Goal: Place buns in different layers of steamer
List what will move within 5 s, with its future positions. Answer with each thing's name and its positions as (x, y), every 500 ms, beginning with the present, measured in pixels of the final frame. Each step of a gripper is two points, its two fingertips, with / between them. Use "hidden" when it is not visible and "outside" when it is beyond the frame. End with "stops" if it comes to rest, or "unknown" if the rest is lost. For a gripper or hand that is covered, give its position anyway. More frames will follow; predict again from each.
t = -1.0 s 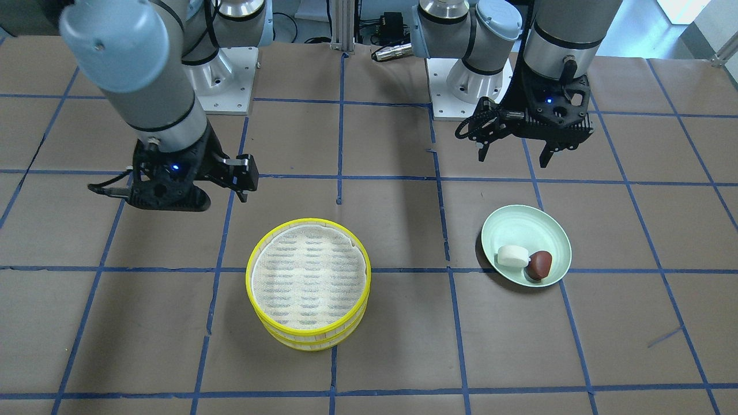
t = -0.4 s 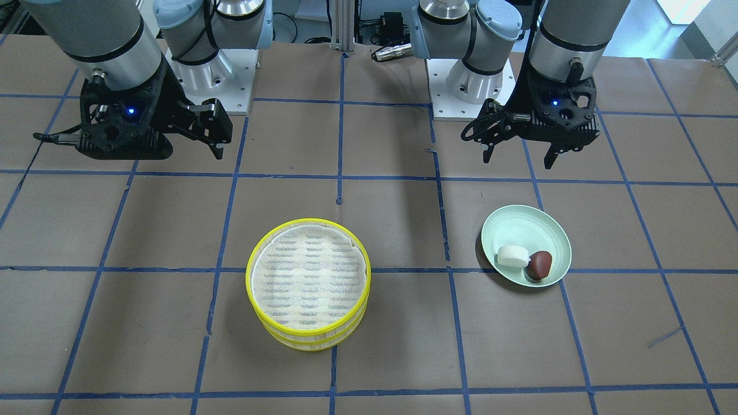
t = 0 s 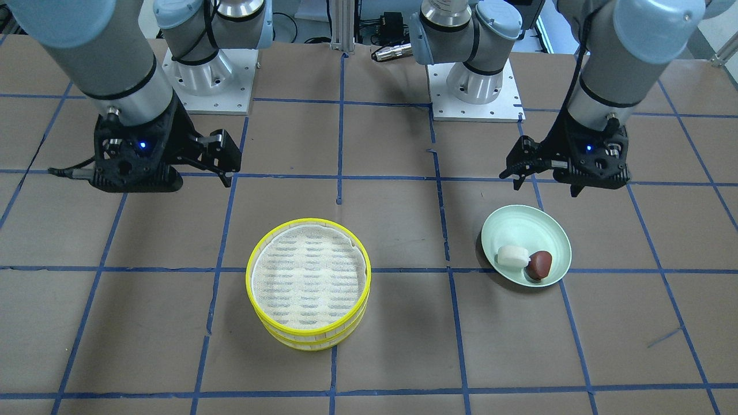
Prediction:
yellow-rimmed steamer layer: (309, 280) (309, 280) (309, 280) (307, 274) (304, 268) (274, 263) (220, 260) (170, 257) (207, 263) (243, 268) (271, 272)
white bun: (512, 256) (512, 256) (512, 256) (517, 261) (522, 266) (482, 274) (403, 283) (327, 292) (327, 303) (327, 314) hidden
robot's left gripper: (568, 193)/(516, 188) (556, 245)/(511, 239) (534, 248)/(496, 244) (522, 250)/(505, 249) (529, 262)/(527, 262) (507, 260)/(505, 259) (400, 264)/(399, 264) (333, 279)/(329, 279) (356, 275)/(323, 275) (477, 271)/(428, 267) (563, 247)/(519, 245)
robot's right gripper: (228, 185)/(169, 186) (250, 244)/(199, 245) (268, 261)/(223, 263) (260, 272)/(241, 272) (250, 270)/(245, 270) (210, 252)/(205, 252) (115, 257)/(110, 257) (103, 257)/(98, 257) (106, 256)/(100, 256) (166, 255)/(160, 255) (240, 263)/(235, 262)

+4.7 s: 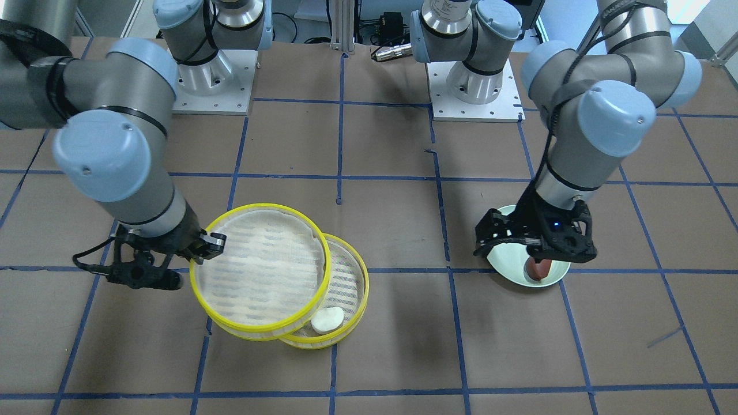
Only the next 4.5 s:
yellow-rimmed steamer layer: (261, 271) (281, 274) (301, 276) (311, 278) stops
brown bun: (540, 265) (540, 265) (540, 265) (523, 262) (488, 256) (454, 249) (403, 252) (330, 268) (271, 281) (271, 281)
robot's left gripper: (531, 259)/(483, 254) (570, 245)/(528, 244) (566, 258)/(526, 257) (548, 257)/(523, 257) (546, 259)/(538, 259) (501, 239)/(495, 239) (377, 242)/(370, 242) (315, 266)/(297, 268) (345, 261)/(296, 259) (463, 216)/(412, 206)
robot's right gripper: (202, 257)/(197, 256) (252, 265)/(248, 265) (254, 264)/(249, 263) (254, 261)/(249, 260) (259, 262)/(243, 259) (241, 251)/(189, 244) (203, 191)/(144, 186) (214, 178)/(156, 175) stops

